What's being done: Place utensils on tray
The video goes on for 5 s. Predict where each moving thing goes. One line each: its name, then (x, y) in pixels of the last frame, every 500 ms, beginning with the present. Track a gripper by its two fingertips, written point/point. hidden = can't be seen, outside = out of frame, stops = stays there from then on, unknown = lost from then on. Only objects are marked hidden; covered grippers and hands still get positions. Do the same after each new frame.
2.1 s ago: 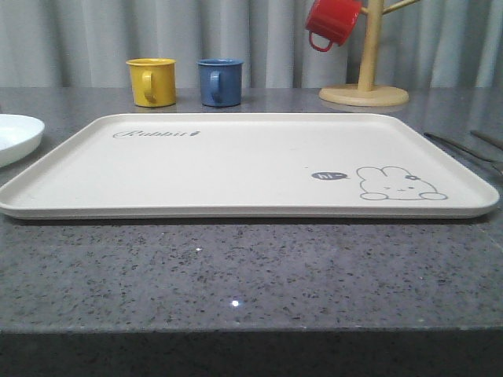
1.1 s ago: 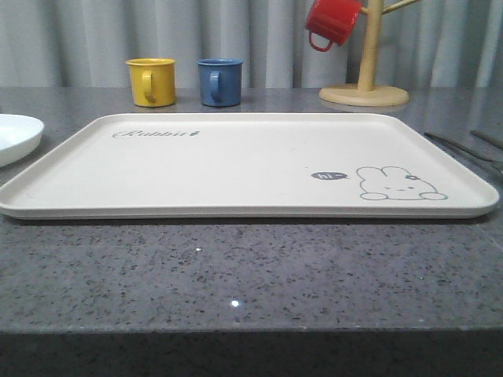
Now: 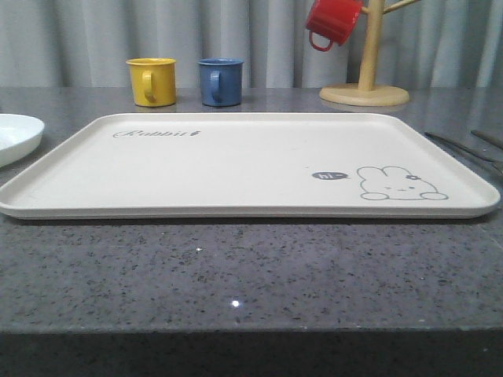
white round plate: (14, 139) (14, 139) (14, 139) (14, 139) (14, 139) (11, 68) (91, 49) (177, 132) (174, 150) stops
left gripper: outside outside outside (3, 128)/(16, 117) (6, 157)/(9, 144) (2, 76)/(4, 67) (135, 38)/(132, 29) (223, 137)/(214, 127) (223, 161)/(204, 152) (203, 99)/(174, 90) (42, 35)/(28, 26)

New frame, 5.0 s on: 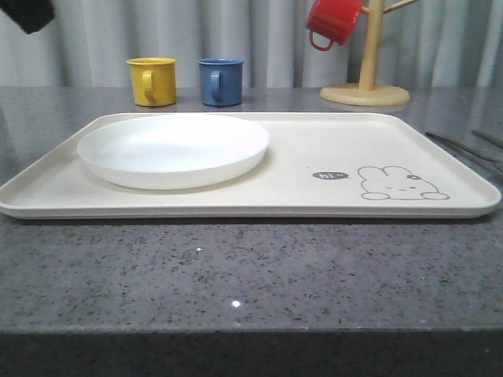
metal fork: (475, 154) (475, 154) (475, 154) (475, 154) (475, 154) (475, 154) (475, 154) (475, 154) (471, 140) (459, 82) (356, 110)
right gripper: outside outside outside outside outside outside (474, 138)/(500, 138) (458, 159)/(486, 159) (459, 145)/(470, 147) (431, 83)/(442, 85) (333, 108)/(344, 109)

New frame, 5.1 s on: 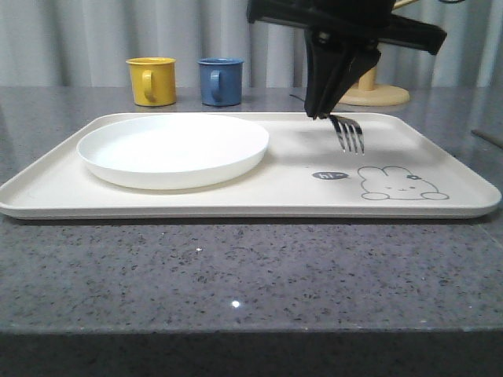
metal fork: (332, 119) (322, 155) (321, 163) stops
pair of metal chopsticks: (492, 141) (492, 141) (492, 141) (492, 141) (492, 141) (492, 141) (495, 139) (490, 86) (435, 114) (372, 160) (371, 163)
right gripper: (311, 117)/(322, 118) (306, 149)/(317, 149) (296, 140)/(323, 143) (395, 77)/(430, 82) outside outside outside outside outside (361, 160)/(376, 162) (354, 161)/(381, 164)

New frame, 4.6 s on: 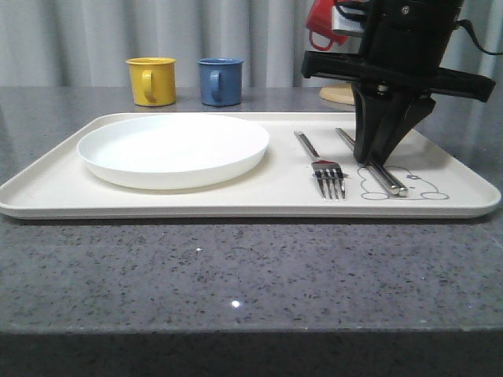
metal spoon: hidden hidden hidden hidden hidden hidden hidden hidden (472, 88) (445, 119) (425, 156)
right gripper: (361, 162)/(376, 164) (354, 159)/(384, 163) (457, 102)/(494, 104) outside outside outside outside outside (453, 89)/(466, 93) (420, 115)/(432, 118) (403, 149)/(414, 152)

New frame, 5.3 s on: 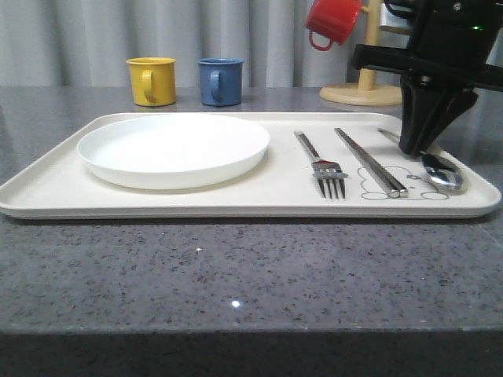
right gripper: (406, 152)/(417, 155) (407, 114)/(427, 118) (416, 51)/(435, 54) outside outside outside outside outside outside outside outside

